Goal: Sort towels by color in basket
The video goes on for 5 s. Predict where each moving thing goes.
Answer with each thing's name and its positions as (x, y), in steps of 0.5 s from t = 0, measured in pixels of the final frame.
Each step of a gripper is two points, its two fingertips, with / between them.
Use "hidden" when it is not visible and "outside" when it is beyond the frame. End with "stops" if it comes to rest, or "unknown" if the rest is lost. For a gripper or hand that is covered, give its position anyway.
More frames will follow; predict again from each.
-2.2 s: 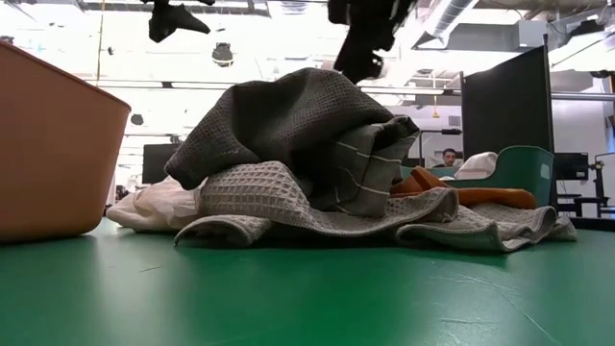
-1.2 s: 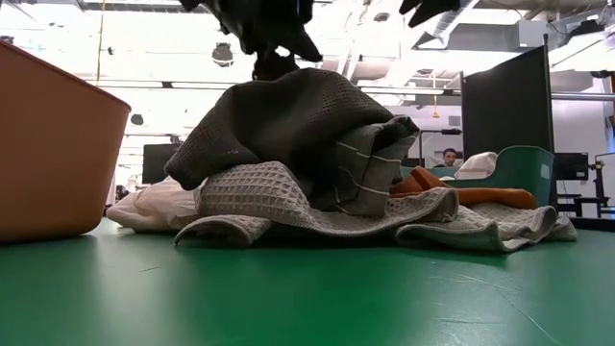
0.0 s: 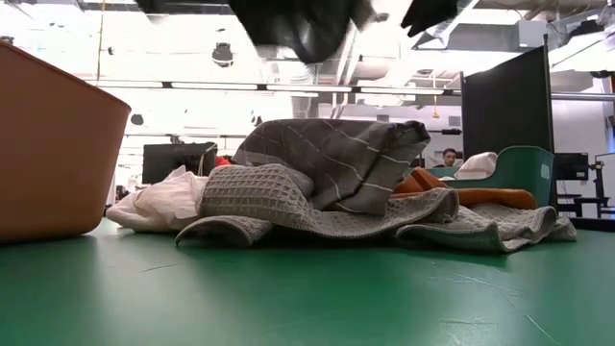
dark gray waffle towel: (286, 17) (154, 45) (101, 71) (98, 86) stops
robot's left gripper: outside outside outside outside outside outside outside (152, 2)/outside (94, 73)/(98, 48) outside outside
robot's right gripper: (401, 28)/(407, 36) (399, 46)/(408, 54) (377, 58)/(385, 67) (377, 59)/(383, 68) (376, 58)/(383, 67) (378, 59)/(384, 68) (376, 58)/(383, 67) (372, 54)/(379, 64) stops

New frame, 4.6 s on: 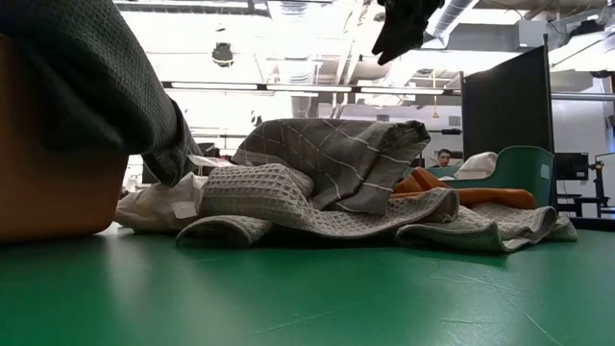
dark gray waffle towel: (96, 85) (96, 85) (80, 63) (63, 42) (48, 27) (40, 36) (39, 42) (67, 37) (55, 38) (49, 37) (35, 33)
robot's left gripper: outside outside (64, 35)/outside outside outside outside (55, 144)/(55, 144) (83, 112)/(112, 78) outside outside outside
robot's right gripper: (372, 53)/(377, 63) (371, 53)/(377, 64) (374, 56)/(380, 66) (373, 55)/(378, 65) (368, 52)/(374, 62) (369, 52)/(375, 62) (372, 54)/(377, 64) (373, 55)/(379, 65) (373, 54)/(378, 64) (376, 78)/(381, 89) (371, 62)/(373, 72)

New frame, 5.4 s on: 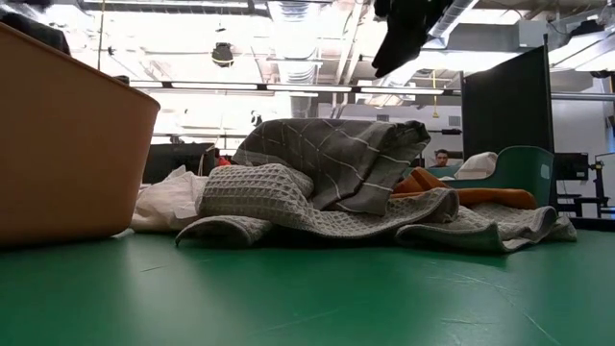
dark gray waffle towel: (35, 33) (35, 33) (28, 30) (17, 26) (12, 23) stops
gray checked towel: (336, 161) (336, 161) (336, 161) (336, 161) (336, 161) (344, 163) (298, 91) (269, 86) (237, 80) (207, 72) hidden
light gray waffle towel: (298, 207) (298, 207) (298, 207) (298, 207) (298, 207) (298, 207) (298, 194) (282, 193) (269, 192) stops
robot's left gripper: outside outside outside (59, 107)/(82, 75) outside (135, 38)/(134, 8) outside outside outside outside outside
robot's right gripper: (371, 66)/(375, 76) (364, 60)/(368, 70) (357, 47)/(359, 59) (340, 49)/(340, 65) (284, 85)/(291, 105) (269, 179)/(287, 184) (224, 3)/(224, 4) outside outside outside outside

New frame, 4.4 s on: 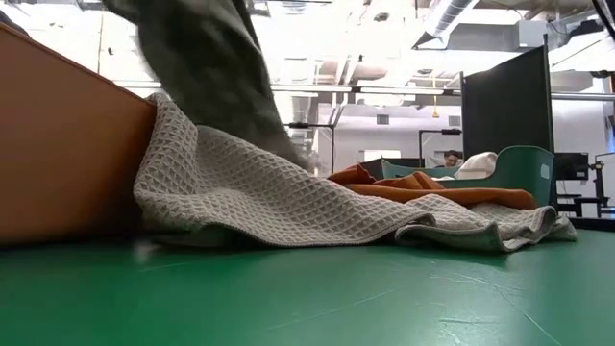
gray checked towel: (207, 72) hidden hidden hidden (101, 38) (93, 37) (86, 37) (58, 36) (43, 32) (62, 35) (52, 38)
robot's left gripper: outside outside outside outside outside outside outside outside (11, 195)/outside outside outside

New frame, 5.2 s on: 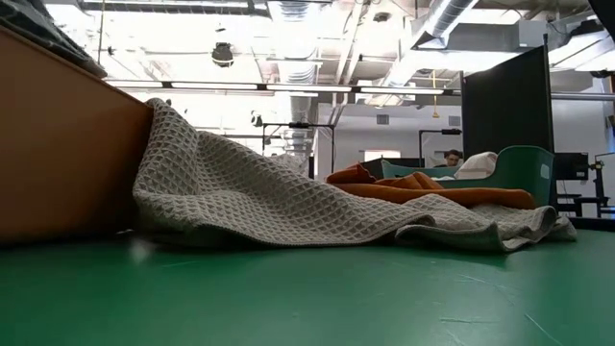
gray checked towel: (40, 38) (38, 40) (35, 42) (34, 43) (17, 40) (21, 43) (62, 27) (62, 27) (62, 27) (68, 29) (98, 42)
orange plastic basket: (69, 148) (68, 148) (68, 149) (67, 149) (61, 151) (61, 151) (67, 125) (69, 137) (69, 137) (69, 136) (69, 131)
robot's left gripper: outside outside outside outside outside outside (8, 156)/outside outside outside outside outside
robot's right gripper: outside outside outside outside outside (263, 21)/(275, 41) (259, 23)/(271, 42) (257, 22)/(269, 41) (257, 4)/(268, 25) outside/(270, 21) (263, 0)/(274, 21)

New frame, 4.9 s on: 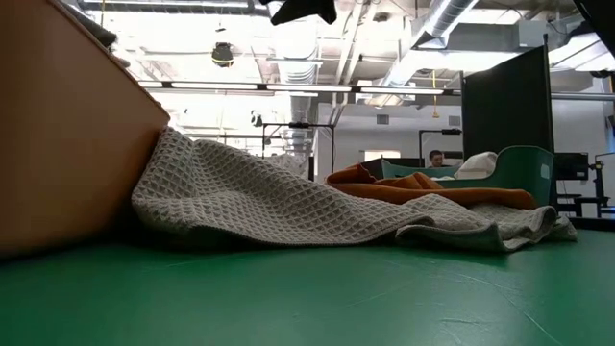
gray checked towel: (91, 37) (123, 63) (150, 85) (153, 85) (154, 84) (154, 82) (158, 87) (142, 78) (145, 82) (154, 90) (152, 90)
robot's left gripper: outside outside (24, 144)/(23, 143) outside (34, 71)/outside (5, 152)/outside outside (20, 135)/outside outside (78, 50)/(50, 25) (71, 136)/(47, 124)
robot's right gripper: (263, 1)/(274, 21) outside/(272, 2) outside outside/(272, 7) outside/(269, 3) outside/(272, 4) (282, 10)/(294, 29) outside/(294, 18) outside/(292, 17) (307, 82)/(315, 95) (304, 74)/(313, 87)

